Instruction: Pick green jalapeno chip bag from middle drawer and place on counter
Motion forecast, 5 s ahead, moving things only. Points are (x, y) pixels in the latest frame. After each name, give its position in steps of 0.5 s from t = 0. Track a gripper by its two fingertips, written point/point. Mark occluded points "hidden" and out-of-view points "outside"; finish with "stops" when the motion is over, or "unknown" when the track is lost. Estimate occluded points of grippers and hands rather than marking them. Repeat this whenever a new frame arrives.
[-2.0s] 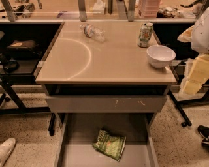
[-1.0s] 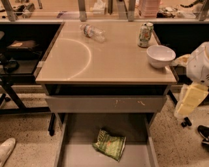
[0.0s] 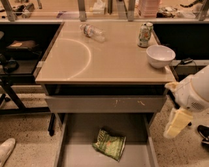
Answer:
green jalapeno chip bag: (110, 145) (110, 145) (110, 145) (110, 145) (110, 145) (110, 145) (110, 145) (110, 144) (108, 145) (106, 147) (106, 147)
robot gripper with yellow fingers: (165, 86)/(167, 136) (148, 110)/(148, 156) (140, 119)/(141, 163) (136, 123)/(136, 166) (133, 127)/(131, 166) (129, 130)/(125, 166) (124, 132)/(121, 166) (120, 133)/(116, 166) (117, 136)/(112, 163) (115, 140)/(111, 159) (115, 141)/(111, 157)

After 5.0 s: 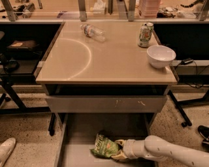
green jalapeno chip bag: (106, 147) (106, 148) (107, 147) (108, 142) (109, 134) (110, 126) (111, 123) (119, 109) (124, 92) (125, 78) (123, 68)
robot gripper with yellow fingers: (115, 141)/(111, 157) (115, 142)/(112, 158) (115, 140)/(113, 157) (116, 136)/(115, 154) (118, 126)/(117, 145) (119, 117)/(119, 137) (121, 114)/(120, 135) (129, 100)/(129, 123) (136, 81)/(135, 107) (139, 67)/(137, 94) (136, 58)/(135, 83)

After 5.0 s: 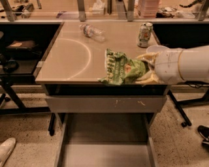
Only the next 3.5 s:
green jalapeno chip bag: (123, 68) (113, 58) (107, 54) (104, 53) (101, 52) (102, 51) (102, 51) (103, 53)
robot gripper with yellow fingers: (136, 58)/(135, 83) (124, 49)/(123, 70) (119, 46)/(116, 65) (116, 46)/(112, 63) (113, 47)/(107, 61) (113, 46)/(107, 60) stops

